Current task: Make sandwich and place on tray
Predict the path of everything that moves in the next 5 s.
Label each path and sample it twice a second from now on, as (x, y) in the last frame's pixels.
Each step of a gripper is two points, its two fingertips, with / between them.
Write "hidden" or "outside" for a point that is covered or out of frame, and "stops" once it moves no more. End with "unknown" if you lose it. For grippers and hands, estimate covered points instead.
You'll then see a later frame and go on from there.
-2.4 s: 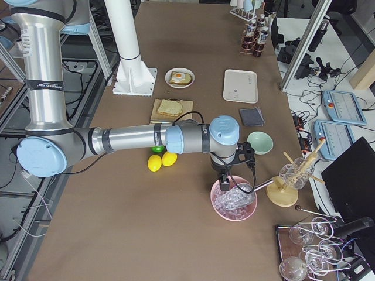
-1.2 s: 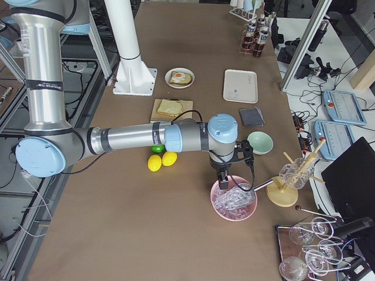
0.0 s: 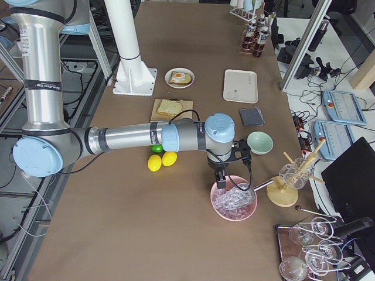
robot's left gripper: outside outside outside outside outside outside outside outside outside (216, 9)/(216, 12) (212, 25)/(214, 28)
robot's right gripper: (216, 164)/(220, 184) (216, 161)/(221, 181) (218, 156)/(223, 176) (219, 155)/(223, 175) (218, 158)/(222, 178) (217, 159)/(220, 179) (215, 161)/(218, 181) (214, 159)/(217, 179) (221, 149)/(226, 168) (226, 127)/(230, 144) (218, 114)/(220, 130)

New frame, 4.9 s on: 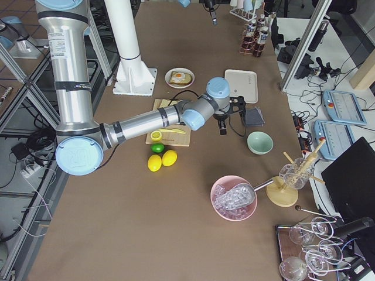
plain bread slice: (170, 108) (170, 108) (170, 108) (170, 108) (170, 108) (170, 108) (170, 108) (170, 108) (174, 97) (178, 88) (179, 84)
robot's left gripper: (214, 21)/(215, 24) (207, 33)/(208, 35) (203, 38)/(204, 41) (202, 42)/(203, 46) (201, 45)/(202, 48) (200, 45)/(201, 49) stops
robot's right gripper: (221, 116)/(224, 133) (206, 109)/(206, 125) (189, 101)/(188, 115) (179, 99)/(178, 113) (173, 103)/(172, 115) (170, 107)/(170, 117) (169, 108)/(169, 117) (170, 113)/(170, 114) (173, 104)/(173, 104) (177, 89)/(177, 89) (180, 77)/(180, 78)

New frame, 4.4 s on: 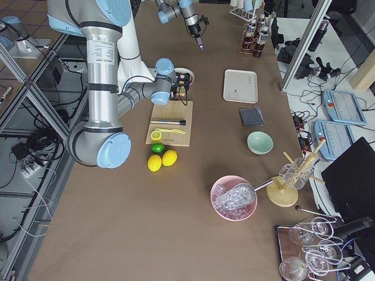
plain bread slice: (178, 89) (179, 84) (180, 80) (181, 77) (181, 76) hidden hidden hidden (181, 76) stops
robot's left gripper: (201, 47)/(202, 51) (201, 48)/(202, 51) (201, 48)/(202, 52) (201, 48)/(202, 52) (201, 48)/(202, 52) (199, 51)/(201, 54) (192, 57)/(193, 60) (184, 65)/(185, 67) (182, 67)/(182, 70) stops
robot's right gripper: (176, 92)/(176, 93) (180, 79)/(180, 79) (179, 75)/(179, 75) (179, 77)/(179, 78) (180, 70)/(179, 80) (185, 66)/(184, 79) (196, 70)/(194, 83) (200, 74)/(198, 87) stops

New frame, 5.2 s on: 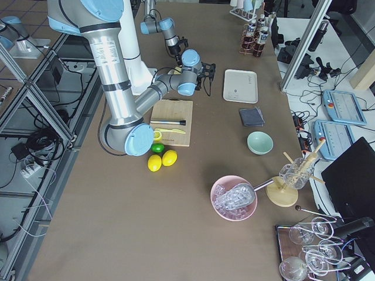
plain bread slice: (181, 76) (188, 73) (195, 71) (209, 71) (226, 74) (244, 77) (246, 79) stops
round white plate: (179, 78) (187, 76) (194, 74) (207, 74) (224, 77) (242, 80) stops
robot's left gripper: (182, 69)/(182, 69) (184, 65)/(184, 66) (194, 64)/(194, 64) (212, 70)/(212, 70) (234, 70)/(234, 70) (236, 73)/(237, 73) (233, 75)/(234, 75) (233, 75)/(233, 75) (234, 72)/(236, 73) (230, 64)/(234, 65) (221, 49)/(227, 51)
robot's right gripper: (202, 74)/(199, 88) (202, 74)/(199, 88) (199, 76)/(196, 90) (199, 79)/(195, 95) (200, 82)/(197, 97) (201, 82)/(198, 98) (203, 84)/(199, 99) (204, 84)/(200, 99) (204, 84)/(200, 99) (204, 84)/(200, 99) (208, 86)/(204, 101)

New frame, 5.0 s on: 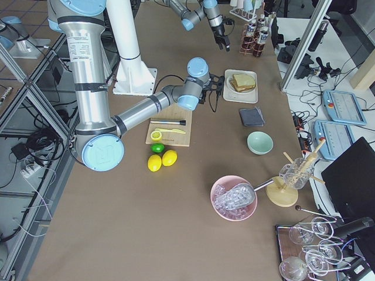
robot's left gripper: (221, 48)/(226, 50) (217, 33)/(220, 36) (218, 15)/(219, 21) outside/(213, 2) outside outside outside outside stops
robot's right gripper: (208, 86)/(204, 101) (217, 102)/(216, 118) (216, 133)/(218, 150) (204, 174)/(209, 193) (197, 192)/(200, 213) (197, 191)/(199, 213) (200, 186)/(201, 208) (200, 184)/(202, 206) stops

